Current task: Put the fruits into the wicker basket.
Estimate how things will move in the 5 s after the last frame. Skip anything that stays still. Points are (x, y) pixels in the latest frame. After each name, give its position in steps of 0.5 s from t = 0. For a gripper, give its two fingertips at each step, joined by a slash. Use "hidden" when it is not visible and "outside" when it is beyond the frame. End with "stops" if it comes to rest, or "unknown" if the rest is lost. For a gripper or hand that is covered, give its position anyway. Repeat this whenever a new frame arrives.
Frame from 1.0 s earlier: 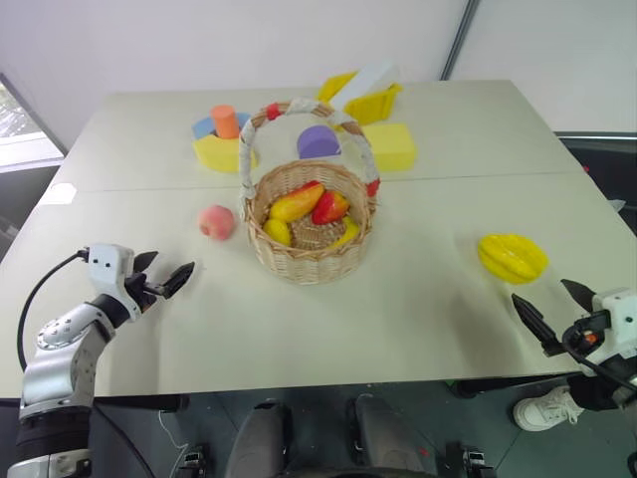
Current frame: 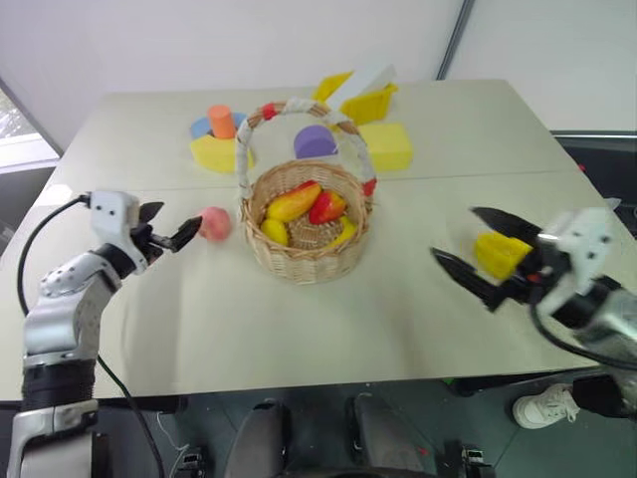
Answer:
pink peach: (217, 222) (223, 220) (222, 214) (257, 206) (302, 196) (315, 223) (316, 230) (316, 230) (316, 230) (324, 231) (321, 231)
yellow starfruit: (513, 258) (513, 258) (513, 258) (513, 258) (513, 258) (513, 258) (511, 252) (499, 242) (320, 200) (294, 220) (294, 226)
left gripper: (164, 203)/(202, 216) (200, 201)/(237, 218) (206, 207)/(237, 223) (241, 199)/(270, 220) (284, 189)/(314, 217) (348, 225)/(365, 277) (365, 239)/(380, 293) (304, 226)/(324, 271) (246, 222)/(270, 261) (248, 217)/(275, 254) (257, 216)/(284, 250)
right gripper: (430, 248)/(470, 209) (333, 260)/(363, 208) (326, 261)/(357, 208) (333, 252)/(364, 201) (344, 239)/(375, 189) (478, 276)/(518, 240) (490, 271)/(532, 236) (483, 257)/(512, 234) (318, 226)/(339, 188) (301, 220)/(327, 162) (353, 188)/(391, 167)

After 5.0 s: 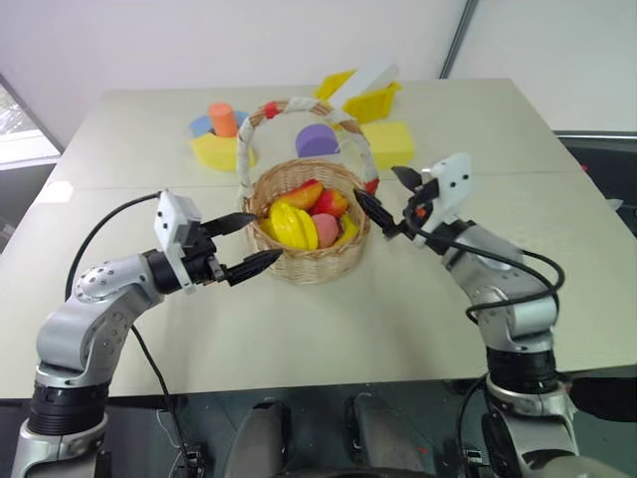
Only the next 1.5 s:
pink peach: (321, 231) (334, 221) (448, 201) (520, 189)
yellow starfruit: (294, 226) (307, 214) (430, 191) (507, 178)
wicker basket with handle: (309, 202) (327, 190) (454, 175) (533, 167)
left gripper: (257, 216)/(284, 250) (265, 217)/(292, 251) (272, 215)/(298, 249) (271, 213)/(298, 245)
right gripper: (353, 188)/(391, 167) (380, 179)/(399, 176) (497, 174)/(517, 178) (577, 174)/(598, 183)

